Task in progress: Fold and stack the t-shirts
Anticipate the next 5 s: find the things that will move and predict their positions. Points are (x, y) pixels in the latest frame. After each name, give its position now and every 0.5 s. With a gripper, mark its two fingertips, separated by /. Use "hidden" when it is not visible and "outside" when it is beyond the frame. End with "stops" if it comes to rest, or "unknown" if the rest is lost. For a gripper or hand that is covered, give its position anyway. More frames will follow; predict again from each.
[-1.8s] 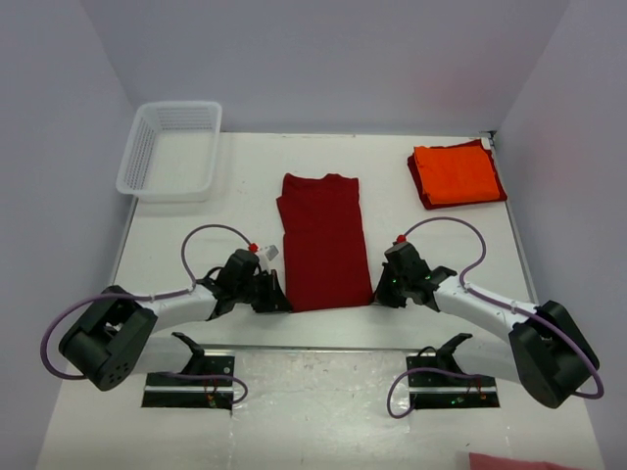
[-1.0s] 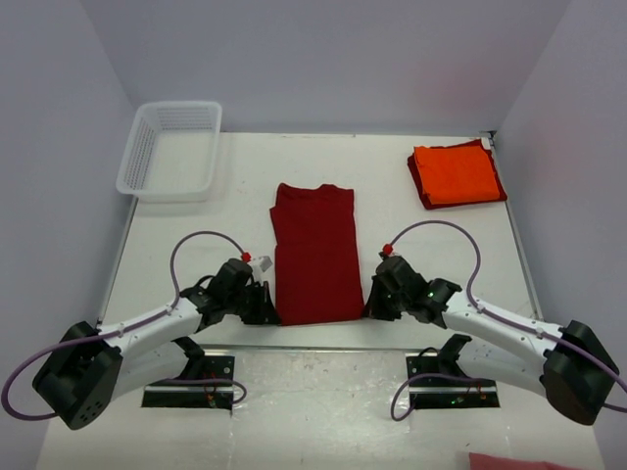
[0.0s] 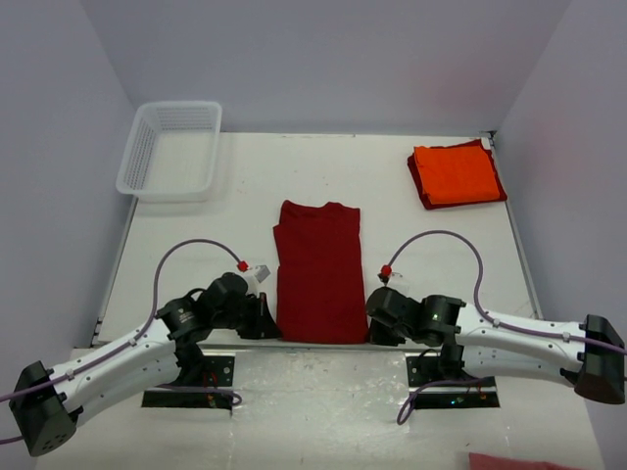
dark red t-shirt: (319, 273) (319, 267) (319, 260) (320, 254) (321, 250) (322, 249) (323, 255) (323, 254) (322, 253) (325, 250) (321, 240)
robot's left gripper: (281, 334)/(281, 334) (285, 306)/(285, 306) (284, 299)/(284, 299) (285, 282)/(285, 282) (287, 256)/(287, 256) (289, 262)/(289, 262) (292, 295)/(292, 295) (296, 287)/(296, 287) (297, 277)/(297, 277) (286, 250)/(286, 250) (278, 212)/(278, 212)
robot's right gripper: (367, 339)/(367, 339) (366, 318)/(366, 318) (367, 297)/(367, 297) (370, 269)/(370, 269) (369, 256)/(369, 256) (370, 256)/(370, 256) (373, 264)/(373, 264) (370, 265)/(370, 265) (370, 266)/(370, 266) (369, 233)/(369, 233) (357, 203)/(357, 203)

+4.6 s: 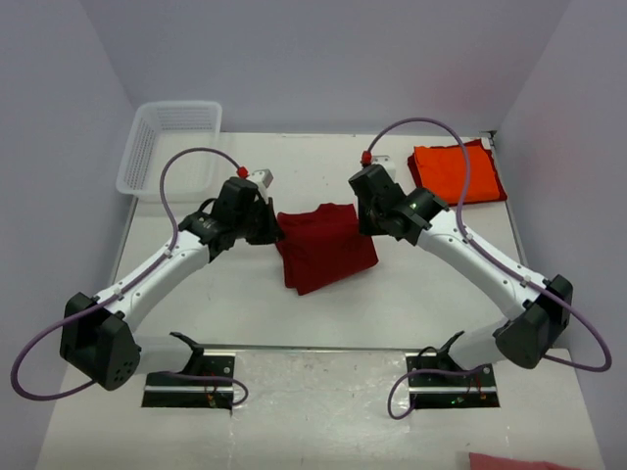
dark red t-shirt: (324, 247) (320, 238) (321, 227) (321, 221) (321, 221) (321, 221) (321, 221) (318, 224) (314, 232) (308, 243) (308, 244)
robot's left gripper: (284, 236)/(284, 236) (278, 214)/(278, 214) (276, 186)/(279, 186) (291, 164)/(292, 164) (349, 207)/(349, 207) (339, 200)/(339, 200) (334, 201)/(334, 201) (330, 201)/(330, 201) (325, 211)/(325, 211) (321, 215)/(321, 215) (309, 170)/(310, 170)
robot's right gripper: (366, 224)/(366, 224) (354, 200)/(354, 200) (343, 184)/(355, 183) (359, 170)/(366, 169) (337, 219)/(337, 219) (336, 228)/(336, 228) (342, 233)/(342, 233) (341, 239)/(341, 239) (342, 258)/(342, 258) (329, 296)/(329, 296) (328, 228)/(340, 228)

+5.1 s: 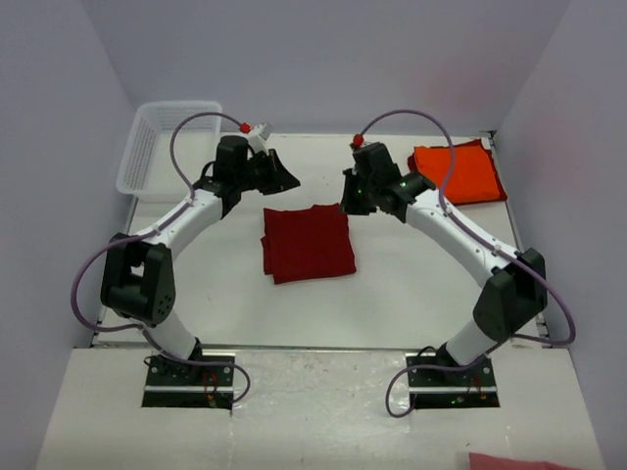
robot's left gripper: (299, 183)/(299, 183) (294, 225)/(294, 225) (285, 228)/(285, 228) (280, 224)/(280, 224) (273, 214)/(273, 214) (284, 234)/(284, 234) (282, 241)/(282, 241) (282, 241)/(282, 241) (282, 241)/(282, 241) (282, 231)/(282, 231) (281, 230)/(281, 230)
robot's right gripper: (340, 210)/(340, 210) (330, 215)/(330, 215) (334, 221)/(334, 221) (342, 220)/(342, 220) (348, 200)/(361, 204) (340, 236)/(361, 242) (341, 239)/(361, 245) (340, 239)/(360, 246) (339, 238)/(359, 247) stops

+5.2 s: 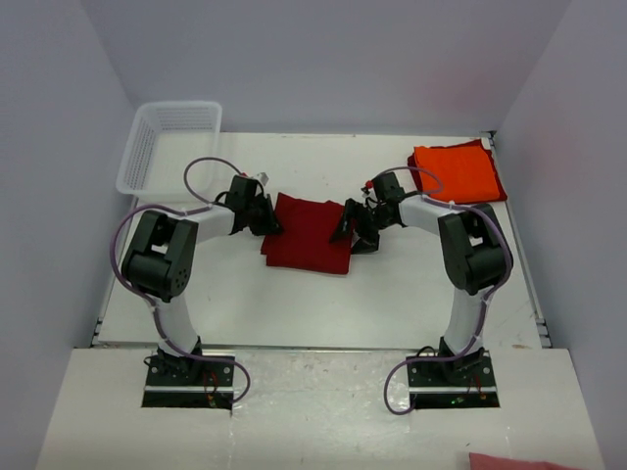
dark red t-shirt: (310, 234) (306, 236) (308, 238) (328, 231) (371, 205) (388, 188) (404, 172) (411, 161) (418, 151) (433, 164) (449, 168)
robot's left gripper: (281, 231)/(281, 231) (280, 234)/(280, 234) (280, 238)/(280, 238) (299, 246)/(299, 246) (306, 273)/(306, 273) (305, 280)/(305, 280) (307, 283)/(307, 283) (307, 285)/(307, 285) (306, 288)/(306, 288) (304, 293)/(304, 293) (311, 303)/(311, 303)
robot's right gripper: (331, 242)/(349, 252) (319, 243)/(335, 252) (330, 249)/(330, 250) (347, 237)/(347, 237) (395, 204)/(395, 203) (418, 168)/(418, 167) (425, 163)/(425, 163) (433, 141)/(433, 141) (440, 144)/(440, 144) (464, 151)/(464, 151) (475, 166)/(475, 166)

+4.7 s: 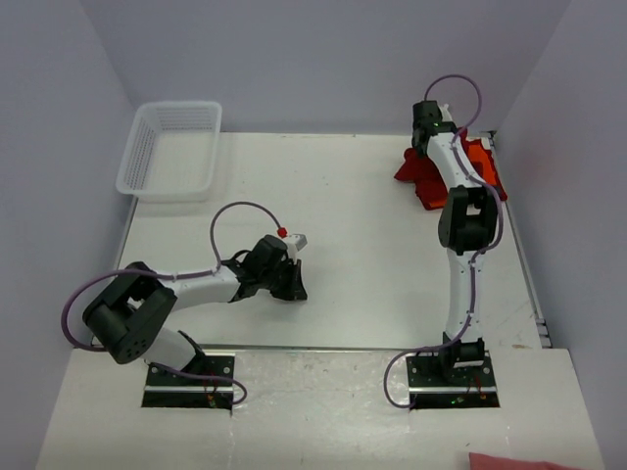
dark red t-shirt: (439, 169) (457, 167) (462, 166) stops
robot's left gripper: (306, 296)/(306, 296) (318, 303)/(318, 303) (320, 303)/(320, 303) (322, 307)/(322, 307) (326, 299)/(326, 299) (321, 304)/(321, 304) (322, 305)/(322, 305) (322, 306)/(322, 306) (325, 305)/(325, 305) (326, 305)/(326, 305) (330, 288)/(330, 288)
robot's right gripper: (467, 163)/(467, 163) (486, 163)/(486, 163) (483, 162)/(511, 157) (462, 142)/(470, 142) (464, 164)/(464, 164) (456, 195)/(456, 195) (441, 199)/(441, 199) (453, 138)/(453, 138) (432, 148)/(432, 148) (412, 143)/(412, 143) (405, 112)/(405, 112)

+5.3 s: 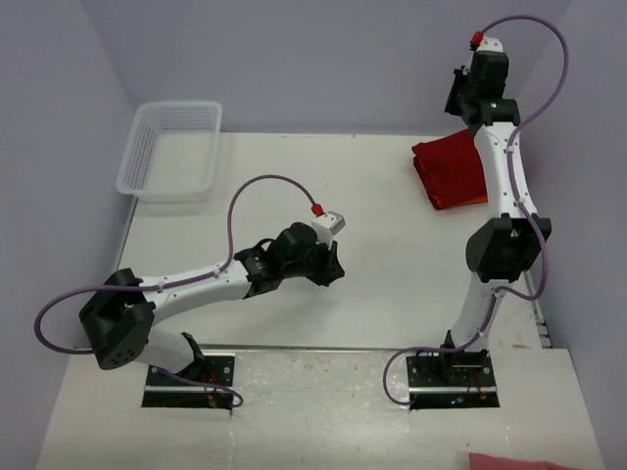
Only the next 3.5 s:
robot's left gripper: (344, 273)/(344, 273) (337, 282)/(337, 282) (334, 288)/(334, 288) (332, 291)/(332, 291) (333, 290)/(333, 290) (332, 294)/(332, 294) (332, 299)/(332, 299) (325, 292)/(326, 292)
robot's right gripper: (452, 103)/(452, 103) (461, 194)/(461, 194) (465, 200)/(465, 200) (457, 208)/(457, 208) (451, 208)/(451, 208) (436, 199)/(436, 199) (416, 204)/(428, 205) (393, 194)/(425, 197)

